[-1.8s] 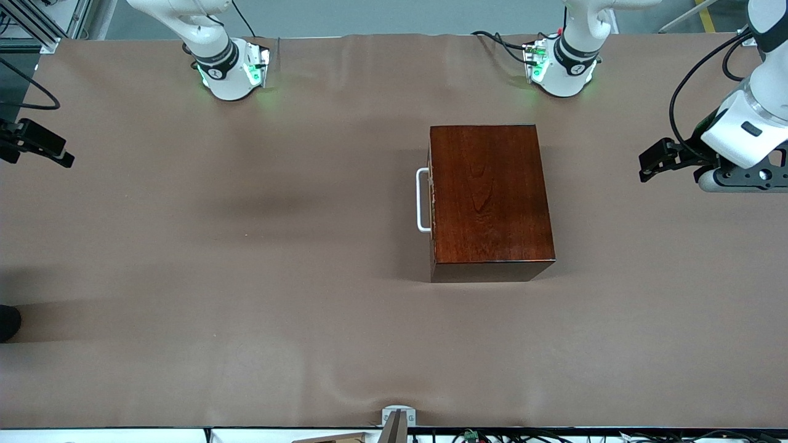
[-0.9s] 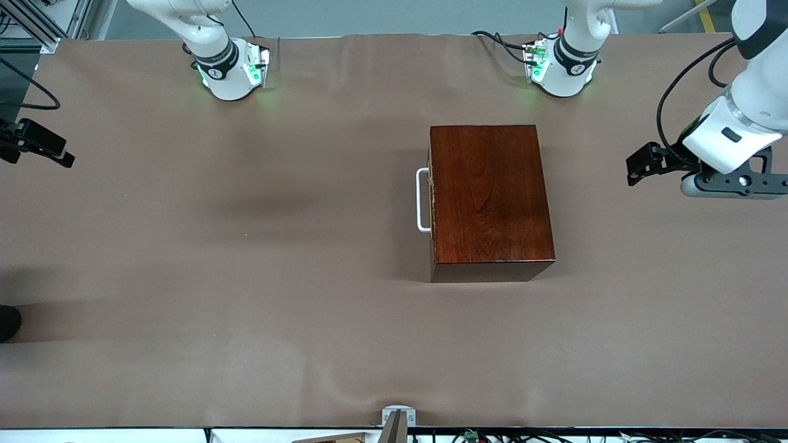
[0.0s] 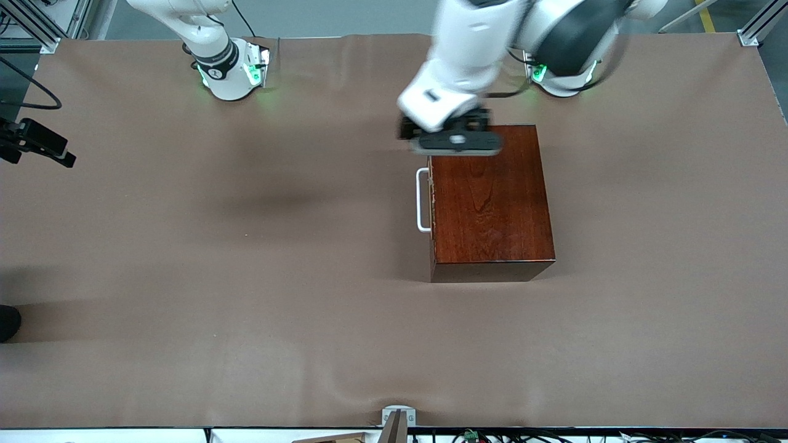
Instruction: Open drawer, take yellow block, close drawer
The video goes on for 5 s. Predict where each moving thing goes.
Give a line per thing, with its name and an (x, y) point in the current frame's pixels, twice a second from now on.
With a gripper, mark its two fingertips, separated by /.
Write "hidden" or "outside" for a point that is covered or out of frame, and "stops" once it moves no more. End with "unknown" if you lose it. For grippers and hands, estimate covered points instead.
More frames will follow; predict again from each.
wooden drawer with white handle: (478, 203) (478, 203) (478, 203) (478, 203) (478, 203) (477, 203) (476, 203) (466, 203) (452, 203) (440, 203) (429, 203)
yellow block: hidden hidden hidden hidden hidden hidden hidden (438, 214) (430, 214) (418, 214) (407, 214)
robot's left gripper: (410, 148)/(456, 148) (352, 171)/(392, 167) (367, 191)/(404, 187) (383, 190)/(417, 189) (389, 194)/(422, 194) (391, 196)/(423, 196) (386, 201)/(419, 199) (377, 203)/(410, 200) (360, 201)/(394, 199) (347, 200)/(381, 199) (337, 199)/(371, 199)
robot's right gripper: (21, 159)/(72, 163) (22, 159)/(72, 163) (22, 159)/(72, 163) (22, 159)/(73, 163) (22, 159)/(73, 163) (22, 159)/(73, 163) (22, 159)/(73, 163) (22, 159)/(73, 163) (22, 159)/(73, 163) (22, 159)/(73, 163) (59, 187)/(105, 189)

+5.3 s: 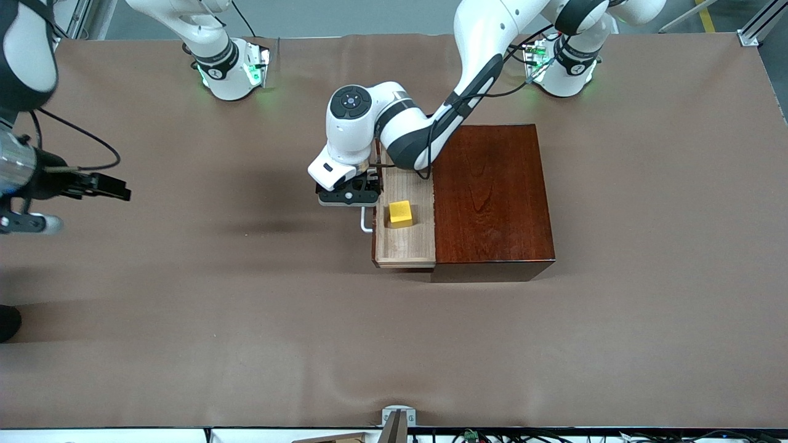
robot's left gripper: (329, 198)/(364, 199) (319, 197)/(355, 198) (322, 205)/(358, 205) (364, 187)/(407, 180) (507, 191)/(550, 171) (611, 187)/(652, 171) (630, 190)/(676, 188) (633, 187)/(683, 192) stops
robot's right gripper: (84, 194)/(128, 196) (111, 204)/(151, 206) (116, 204)/(149, 213) (137, 199)/(167, 220) (174, 194)/(199, 222) (225, 186)/(248, 220) (294, 180)/(312, 216) (347, 191)/(361, 226) (379, 195)/(389, 229) (392, 196)/(399, 229) (390, 199)/(397, 231)

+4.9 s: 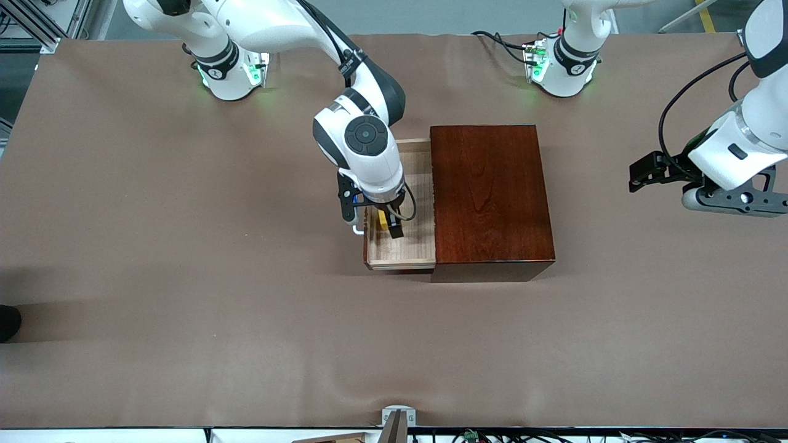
yellow block: (389, 215) (389, 217) (392, 220) (374, 228) (325, 230) (275, 230) (223, 235) (195, 241) (178, 249) (182, 269) (185, 276)
robot's left gripper: (633, 188)/(682, 193) (635, 188)/(684, 193) (637, 190)/(687, 193) (640, 190)/(689, 193) (639, 190)/(689, 193) (639, 190)/(689, 193) (639, 191)/(689, 194) (640, 192)/(690, 195) (580, 179)/(629, 190) (453, 164)/(492, 189) (362, 155)/(380, 189)
robot's right gripper: (391, 198)/(398, 231) (390, 203)/(395, 228) (395, 210)/(399, 230) (378, 220)/(381, 241) (324, 220)/(330, 242) (271, 224)/(281, 244) (209, 229)/(225, 246) (186, 235)/(205, 247) (169, 242)/(192, 245) (169, 270)/(191, 270) (175, 274)/(195, 274)

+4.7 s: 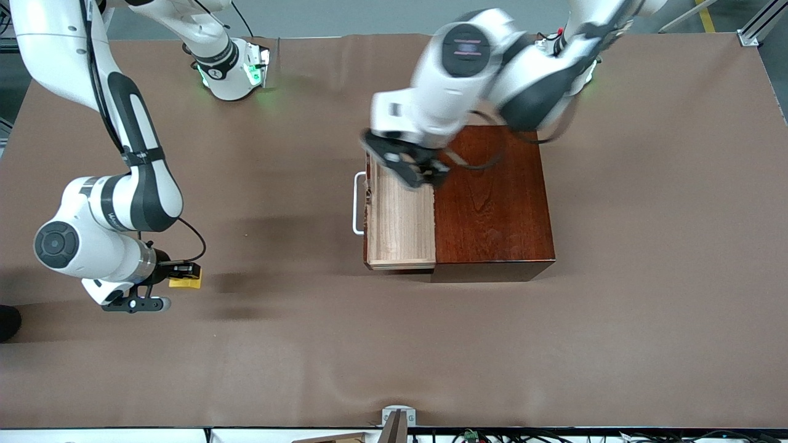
wooden drawer with white handle: (414, 203) (414, 203) (414, 203) (414, 203) (426, 203) (439, 203) (451, 203) (462, 203) (473, 203) stops
robot's left gripper: (390, 153)/(420, 183) (361, 173)/(371, 207) (350, 180)/(354, 213) (354, 191)/(357, 223) (367, 192)/(370, 224) (385, 192)/(386, 224) (394, 194)/(396, 227) (403, 194)/(405, 227) (418, 194)/(421, 228) (426, 195)/(429, 229) (388, 192)/(406, 219)
robot's right gripper: (175, 275)/(196, 275) (173, 274)/(193, 274) (172, 278)/(192, 277) (174, 280)/(194, 280) (177, 285)/(196, 286) (176, 284)/(197, 285) (170, 282)/(201, 283) (138, 276)/(174, 277) (111, 235)/(152, 233) (77, 180)/(124, 177) (58, 171)/(107, 169)

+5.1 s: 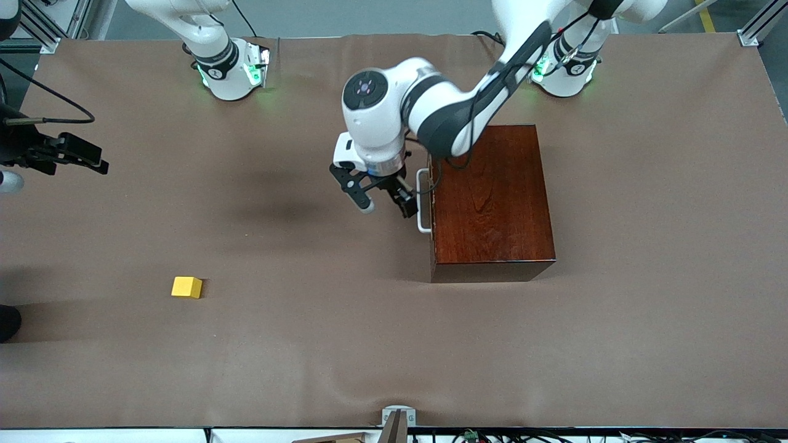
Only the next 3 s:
robot's left gripper: (384, 188)/(407, 214) (499, 179)/(548, 191) (591, 182)/(642, 183) (627, 170)/(676, 171) (633, 174)/(682, 175) (644, 180)/(693, 180) (644, 180)/(693, 180)
robot's right gripper: (58, 170)/(106, 169) (54, 169)/(103, 170) (46, 167)/(95, 170) stops

